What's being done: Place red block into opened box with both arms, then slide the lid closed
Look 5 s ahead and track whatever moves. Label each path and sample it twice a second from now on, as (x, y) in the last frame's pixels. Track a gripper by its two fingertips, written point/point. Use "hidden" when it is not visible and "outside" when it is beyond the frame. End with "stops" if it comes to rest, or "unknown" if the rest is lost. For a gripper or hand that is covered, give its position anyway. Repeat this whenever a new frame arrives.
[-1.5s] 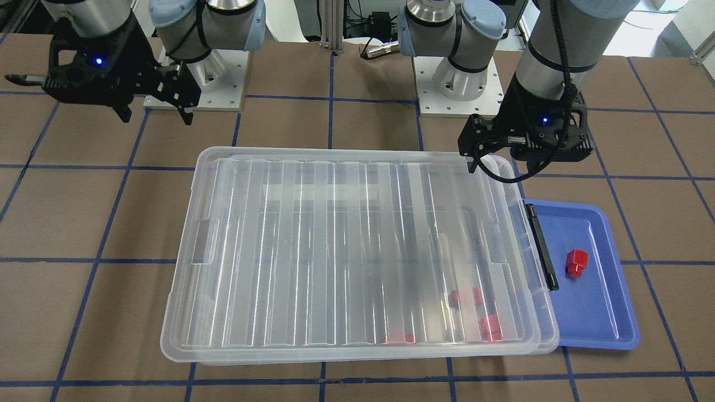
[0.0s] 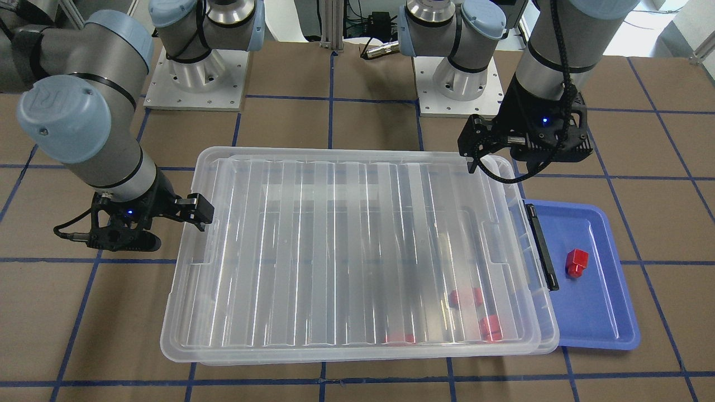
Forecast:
clear plastic lid: (350, 252) (350, 252) (334, 253) (308, 254) (287, 254) (272, 254) (257, 254) (250, 253) (243, 253) stops
robot's left gripper: (526, 171)/(472, 170) (526, 171)/(472, 170) (526, 171)/(472, 170) (526, 171)/(472, 171) (526, 171)/(471, 170) (526, 171)/(472, 170) (526, 171)/(471, 170) (525, 171)/(471, 170) (526, 168)/(472, 167) (569, 177)/(515, 172) (629, 208)/(580, 195)
robot's right gripper: (199, 226)/(149, 224) (193, 232)/(144, 229) (160, 235)/(110, 229) (140, 235)/(89, 227) (126, 234)/(74, 227) (108, 231)/(54, 224) (97, 229)/(43, 224) (89, 228)/(34, 223) (85, 226)/(29, 222) (82, 225)/(25, 221) (81, 216)/(22, 211)

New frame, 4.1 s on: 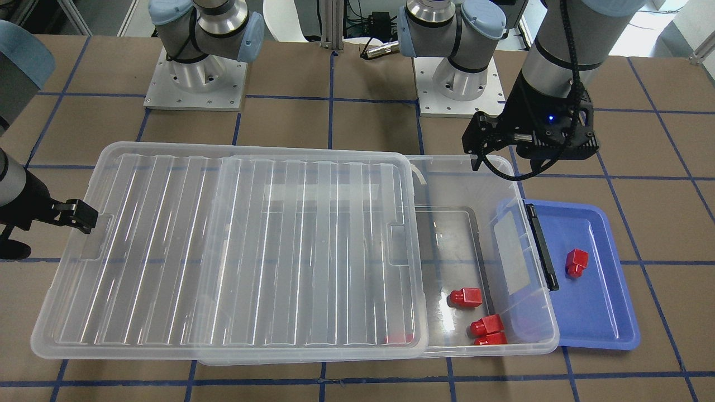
red block: (577, 262) (577, 262) (577, 262) (577, 262) (577, 262) (577, 262) (579, 262) (553, 249) (526, 234) (498, 219) (481, 224)
robot's left gripper: (530, 168)/(476, 167) (593, 183)/(541, 176) (632, 222)/(585, 208) (624, 249)/(583, 234) (604, 261)/(566, 246) (591, 264)/(561, 252) (584, 264)/(570, 258) (602, 252)/(587, 247) (581, 225)/(563, 221) (507, 214)/(489, 212) (475, 219)/(459, 218)
robot's right gripper: (84, 226)/(27, 221) (83, 225)/(26, 221) (83, 208)/(23, 203) (85, 153)/(23, 148) (109, 130)/(50, 122) stops

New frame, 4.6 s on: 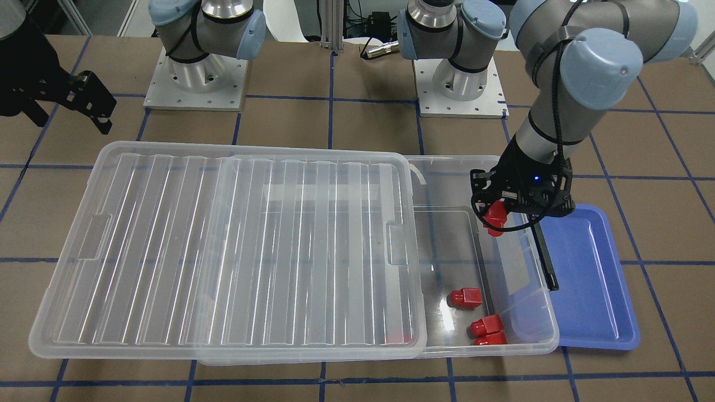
red block: (495, 218) (479, 225) (463, 231) (450, 238) (446, 243) stops
robot's left gripper: (500, 214)/(483, 212) (472, 220)/(457, 218) (461, 226)/(446, 225) (455, 233)/(441, 232) (454, 238)/(439, 237) (476, 235)/(435, 232) (495, 209)/(449, 205) (511, 171)/(459, 167) (521, 158)/(467, 154) stops
robot's right gripper: (104, 128)/(45, 119) (105, 128)/(46, 120) (105, 129)/(46, 120) (105, 129)/(46, 120) (104, 129)/(46, 121) (104, 130)/(46, 122) (103, 132)/(44, 123) (74, 166)/(18, 156) (51, 201)/outside (57, 214)/(3, 207) (68, 215)/(16, 208)

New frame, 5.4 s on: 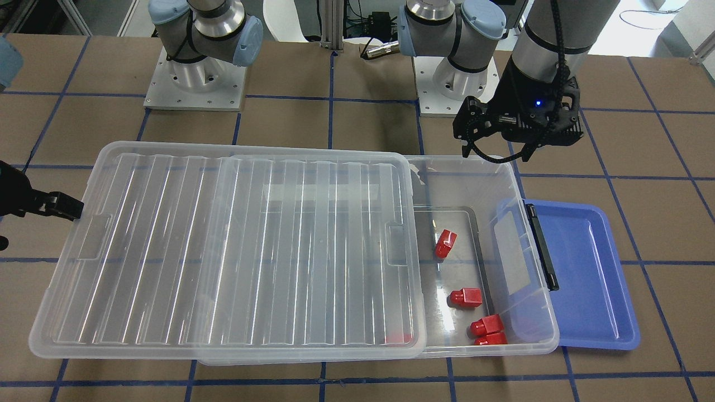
clear plastic lid: (241, 252) (262, 253) (282, 254) (303, 255) (322, 254) (338, 253) (350, 252) stops
robot's right gripper: (74, 214)/(22, 208) (91, 217)/(39, 213) (110, 222)/(57, 220) (132, 224)/(79, 224) (156, 222)/(102, 226) (172, 221)/(119, 226) (179, 220)/(126, 226) (178, 220)/(125, 227) (164, 204)/(106, 206) (165, 140)/(107, 134) (164, 122)/(105, 115)

